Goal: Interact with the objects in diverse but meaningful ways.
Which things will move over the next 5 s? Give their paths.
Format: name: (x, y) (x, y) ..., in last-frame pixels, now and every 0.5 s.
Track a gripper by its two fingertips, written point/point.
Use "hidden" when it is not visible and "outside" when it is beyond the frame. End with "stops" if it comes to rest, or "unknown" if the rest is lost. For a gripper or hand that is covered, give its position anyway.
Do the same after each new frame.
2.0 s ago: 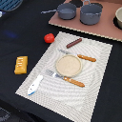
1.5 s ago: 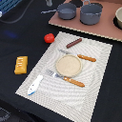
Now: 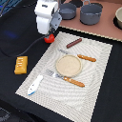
red toy pepper: (49, 38) (49, 38) (49, 38) (49, 38) (50, 38) (52, 34) (56, 31) (59, 36) (60, 47) (60, 60) (62, 70)
gripper: (47, 33)/(52, 23) (47, 35)/(51, 26) (49, 38)/(50, 28) (50, 40)/(49, 31) (50, 39)/(49, 33) (50, 34)/(51, 29) (55, 24)/(59, 18) (57, 30)/(62, 25) (55, 46)/(62, 40) (55, 62)/(62, 55) (56, 70)/(63, 63)

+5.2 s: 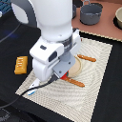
red toy pepper: (63, 74) (61, 87) (60, 89) stops
gripper: (57, 75)/(65, 67) (57, 88)/(65, 80) (53, 92)/(62, 83) (50, 93)/(64, 80) (51, 90)/(67, 76) (49, 84)/(65, 71) (39, 89)/(57, 76) (27, 89)/(47, 77) (21, 83)/(41, 71) (20, 85)/(39, 77) (15, 80)/(37, 80)

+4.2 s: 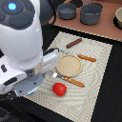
white and blue toy fish: (35, 85) (35, 85) (35, 85) (35, 85) (35, 85) (35, 85) (36, 85) (37, 85) (41, 77) (53, 57) (73, 36)
gripper: (21, 85)/(40, 74) (18, 84)/(39, 79) (18, 78)/(39, 80) (25, 74)/(44, 79) (24, 76)/(43, 81) (25, 78)/(43, 83) (30, 81)/(41, 84) (34, 82)/(40, 84) (34, 77)/(41, 78) (49, 53)/(57, 53) (69, 27)/(78, 27)

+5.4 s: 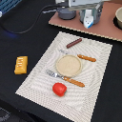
white and blue toy fish: (88, 18) (99, 27) (99, 37) (95, 47) (94, 49) stops
gripper: (83, 15)/(91, 14) (95, 23)/(102, 22) (96, 33)/(102, 32) (92, 43)/(97, 42) (90, 47)/(95, 46) (95, 38)/(107, 36) (91, 27)/(108, 24) (80, 27)/(97, 25) (67, 29)/(85, 29) (55, 34)/(73, 35) (43, 42)/(61, 44)

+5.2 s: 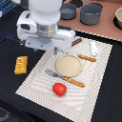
yellow toy pastry: (21, 65) (21, 65) (21, 65) (21, 65) (21, 65) (21, 65) (21, 65) (22, 65) (22, 65) (23, 57) (36, 45)
gripper: (38, 46)/(56, 49) (23, 53)/(41, 58) (15, 48)/(34, 50) (13, 50)/(32, 51) (14, 55)/(33, 54) (12, 55)/(30, 55) (12, 59)/(29, 59) (12, 60)/(29, 60) (16, 61)/(26, 61) (15, 55)/(26, 54) (28, 41)/(40, 39)

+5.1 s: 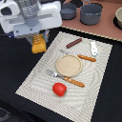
yellow toy pastry: (39, 43) (55, 39) (65, 45) (70, 52) (73, 58) (72, 60) (71, 62) (71, 64) stops
gripper: (32, 39)/(43, 37) (47, 35)/(58, 32) (57, 41)/(68, 38) (63, 48)/(74, 46) (68, 53)/(79, 52) (66, 55)/(76, 55) (66, 57)/(76, 57) (66, 59)/(76, 60) (63, 59)/(78, 60) (66, 49)/(84, 50) (72, 32)/(91, 31)

